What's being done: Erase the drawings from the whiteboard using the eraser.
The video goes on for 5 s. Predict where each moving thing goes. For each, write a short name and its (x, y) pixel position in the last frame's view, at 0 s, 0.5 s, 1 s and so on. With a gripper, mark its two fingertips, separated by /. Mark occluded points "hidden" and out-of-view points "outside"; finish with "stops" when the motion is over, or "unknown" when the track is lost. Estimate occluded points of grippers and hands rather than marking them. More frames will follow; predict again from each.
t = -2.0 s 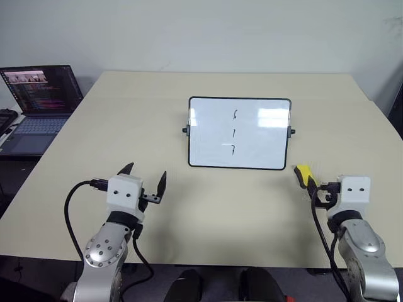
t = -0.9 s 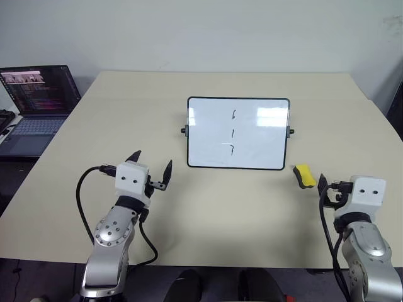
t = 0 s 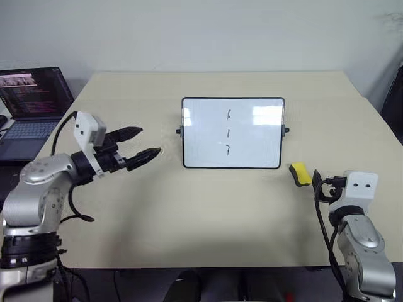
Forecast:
yellow and black eraser: (300, 174) (297, 172) (297, 172) (297, 172) (297, 172) (297, 172) (295, 172) (293, 171) (293, 171) (293, 169) (290, 163)
right gripper: (315, 169)/(351, 173) (318, 167)/(354, 170) (317, 163)/(353, 165) (319, 161)/(355, 163) (319, 160)/(354, 162) (309, 157)/(343, 155) (285, 165)/(316, 159) (276, 165)/(305, 159) (278, 164)/(305, 159) (282, 163)/(298, 160) (280, 157)/(294, 154)

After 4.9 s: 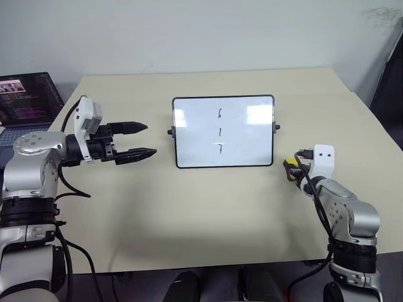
yellow and black eraser: (294, 169) (274, 139) (253, 109) (234, 91) (219, 106) (219, 105) (216, 113) (216, 121) (225, 118) (248, 117) (250, 125)
right gripper: (284, 163)/(298, 160) (263, 133)/(278, 130) (243, 104)/(258, 101) (225, 88)/(240, 84) (212, 107)/(224, 101) (212, 105)/(224, 99) (209, 115)/(222, 108) (209, 123)/(222, 115) (218, 120)/(230, 113) (240, 116)/(254, 111) (241, 124)/(255, 119)

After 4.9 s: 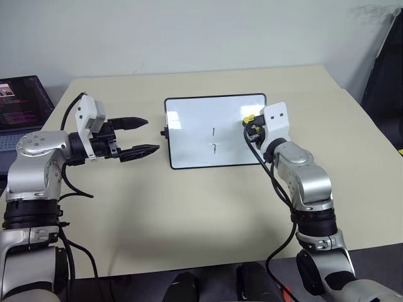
yellow and black eraser: (253, 125) (239, 125) (225, 124) (213, 126) (218, 137) (223, 138) (220, 131) (223, 132) (222, 141) (221, 148) (224, 148)
left gripper: (149, 121)/(160, 146) (148, 123)/(159, 147) (147, 124)/(158, 148) (146, 125)/(157, 149) (145, 125)/(156, 149) (146, 123)/(157, 148) (146, 122)/(158, 147) (146, 122)/(158, 147) (147, 122)/(159, 148) (148, 124)/(159, 149) (151, 132)/(163, 156)
right gripper: (244, 124)/(258, 119) (231, 124)/(244, 118) (218, 125)/(231, 118) (207, 128)/(219, 120) (211, 139)/(224, 131) (216, 140)/(229, 132) (213, 133)/(225, 125) (216, 134)/(228, 127) (213, 139)/(227, 134) (211, 144)/(226, 141) (214, 143)/(229, 140)

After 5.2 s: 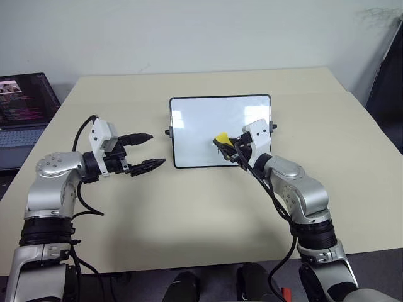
yellow and black eraser: (225, 145) (225, 139) (219, 138) (220, 145) (229, 156) (227, 155) (218, 154) (221, 156) (238, 156) (254, 153) (269, 153)
left gripper: (154, 137)/(166, 160) (162, 133)/(174, 157) (166, 130)/(178, 154) (165, 131)/(177, 155) (164, 131)/(176, 155) (165, 131)/(176, 155) (164, 131)/(176, 155) (163, 129)/(175, 153) (162, 128)/(174, 152) (162, 128)/(174, 152) (166, 131)/(177, 156)
right gripper: (215, 141)/(230, 138) (215, 135)/(230, 131) (212, 140)/(225, 133) (213, 147)/(225, 139) (223, 158)/(235, 150) (220, 158)/(232, 150) (211, 156)/(224, 148) (214, 159)/(226, 150) (232, 158)/(244, 150) (246, 152)/(259, 146) (260, 148)/(274, 145)

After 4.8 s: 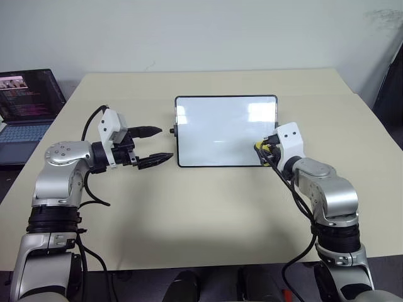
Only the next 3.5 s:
yellow and black eraser: (264, 152) (276, 154) (286, 164) (296, 173) (299, 176) stops
left gripper: (162, 130)/(174, 154) (173, 133)/(182, 159) (185, 142)/(191, 169) (198, 152)/(201, 180) (200, 151)/(204, 180) (198, 144)/(206, 170) (164, 136)/(187, 149) (138, 147)/(167, 153)
right gripper: (255, 148)/(269, 144) (266, 148)/(281, 145) (277, 157)/(292, 155) (287, 167)/(302, 164) (287, 167)/(309, 164) (285, 159)/(317, 156) (297, 143)/(331, 144) (311, 148)/(345, 151)

